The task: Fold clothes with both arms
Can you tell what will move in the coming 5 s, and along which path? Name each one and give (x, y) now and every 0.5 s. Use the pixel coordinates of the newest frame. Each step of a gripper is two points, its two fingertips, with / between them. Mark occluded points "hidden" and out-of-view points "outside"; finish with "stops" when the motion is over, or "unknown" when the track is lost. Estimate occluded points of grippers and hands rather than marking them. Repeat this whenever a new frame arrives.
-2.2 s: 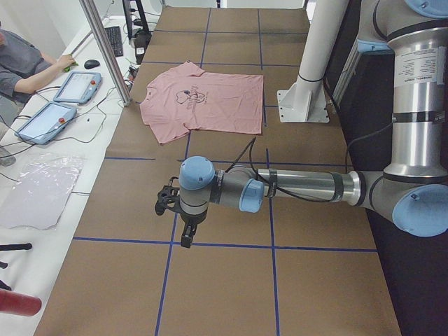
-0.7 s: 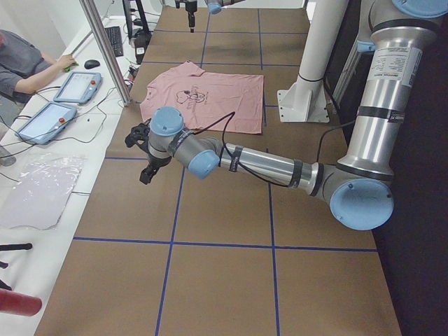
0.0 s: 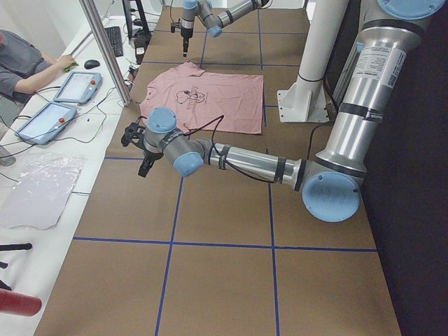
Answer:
robot's left gripper: (145, 174)/(155, 156) (143, 168)/(152, 149) (143, 166)/(152, 148) (143, 166)/(152, 148) (143, 167)/(152, 148) (143, 166)/(152, 148) (144, 166)/(152, 147) (144, 163)/(152, 144) (153, 143)/(157, 126) (159, 141)/(162, 127) (159, 145)/(162, 132)
robot's right gripper: (184, 57)/(185, 51) (188, 65)/(188, 57) (189, 65)/(190, 59) (188, 64)/(189, 63) (185, 63)/(185, 62) (182, 71)/(182, 71) (174, 77)/(175, 77) (174, 81)/(175, 75) (183, 72)/(186, 65) (193, 55)/(195, 48) (193, 51)/(195, 44)

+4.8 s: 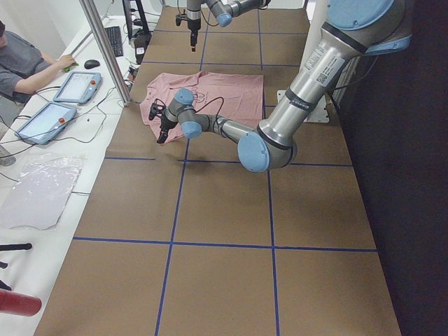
robot's left gripper: (159, 143)/(162, 129) (159, 147)/(162, 135) (161, 148)/(163, 137) (161, 144)/(162, 141) (159, 139)/(159, 139) (155, 140)/(155, 140) (164, 127)/(164, 127) (179, 106)/(179, 106) (177, 101)/(177, 101) (177, 100)/(177, 93) (190, 105)/(190, 91)

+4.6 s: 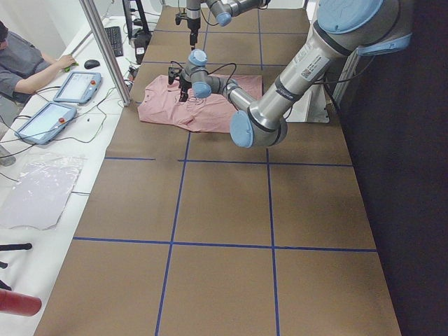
robot's left gripper: (180, 101)/(180, 90) (193, 106)/(194, 92) (200, 114)/(201, 101) (203, 115)/(204, 102) stops
robot's right gripper: (193, 51)/(195, 44) (208, 55)/(211, 48) (233, 68)/(235, 62) (249, 79)/(250, 72) (253, 79)/(254, 71) (255, 79)/(257, 72) (257, 80)/(257, 73) (257, 78)/(257, 77) (257, 77)/(257, 77) (257, 79)/(258, 73) (257, 80)/(259, 72)

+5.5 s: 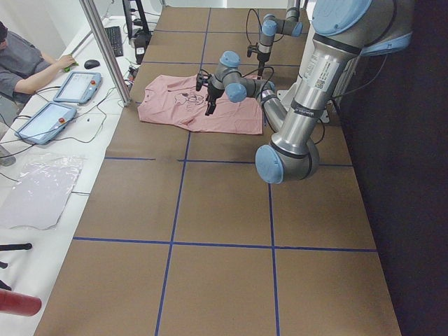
robot's left gripper: (207, 115)/(207, 102) (207, 115)/(207, 102) (208, 117)/(209, 103) (238, 125)/(235, 112) (258, 132)/(253, 120) (260, 137)/(254, 125) (261, 136)/(256, 125) (263, 135)/(259, 126) (261, 131)/(261, 129) (262, 125)/(262, 125) (271, 116)/(271, 116)
robot's right gripper: (258, 80)/(259, 73) (258, 78)/(259, 77) (258, 76)/(258, 76) (256, 75)/(256, 75) (256, 75)/(256, 75) (256, 75)/(256, 74) (255, 74)/(255, 74) (255, 74)/(255, 74) (256, 74)/(256, 74) (256, 73)/(256, 73) (262, 72)/(262, 71)

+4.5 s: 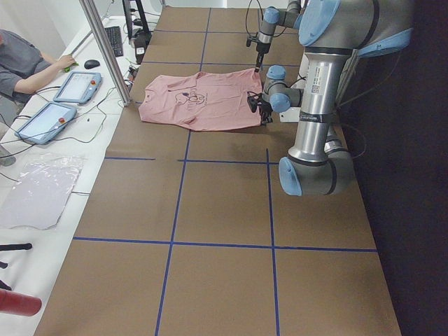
pink printed T-shirt: (202, 100) (210, 101) (218, 102) (226, 103) (217, 104) (208, 106) (204, 105) (201, 104) (198, 103) stops
robot's left gripper: (262, 125)/(262, 125) (271, 116)/(271, 116) (285, 109)/(285, 109) (286, 107)/(286, 106) (260, 105)/(260, 105) (229, 112)/(229, 112) (198, 119)/(198, 119) (188, 129)/(188, 128) (180, 128)/(180, 128) (176, 130)/(176, 130) (176, 129)/(176, 129)
robot's right gripper: (256, 73)/(256, 73) (262, 72)/(262, 71) (274, 62)/(274, 61) (273, 60)/(273, 60) (247, 62)/(247, 61) (215, 62)/(215, 62) (195, 65)/(196, 64) (184, 70)/(184, 69) (180, 72)/(180, 71) (176, 71)/(176, 71) (175, 71)/(175, 71)

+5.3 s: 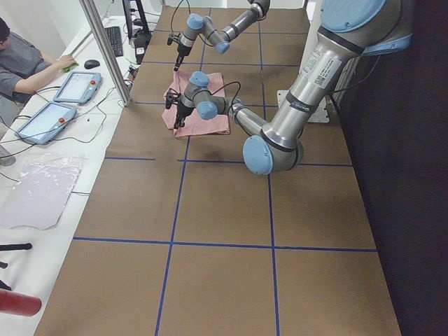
pink printed T-shirt: (197, 104) (197, 105) (197, 105) (197, 105) (197, 105) (198, 105) (209, 101) (221, 96) (230, 94) (234, 93) (237, 92)
robot's left gripper: (176, 128)/(176, 127) (177, 127)/(177, 117) (180, 122)/(180, 108) (181, 122)/(181, 108) (181, 122)/(181, 109) (181, 122)/(181, 109) (181, 123)/(181, 109) (181, 123)/(181, 109) (182, 123)/(182, 109) (191, 119)/(190, 106) (221, 118)/(216, 105)
robot's right gripper: (175, 71)/(175, 71) (183, 72)/(184, 68) (202, 68)/(205, 62) (212, 75)/(215, 68) (216, 78)/(218, 72) (217, 78)/(218, 75) (219, 75)/(220, 75) (246, 74)/(246, 74) (274, 77)/(274, 77) (277, 77)/(276, 73) (255, 68)/(255, 64)

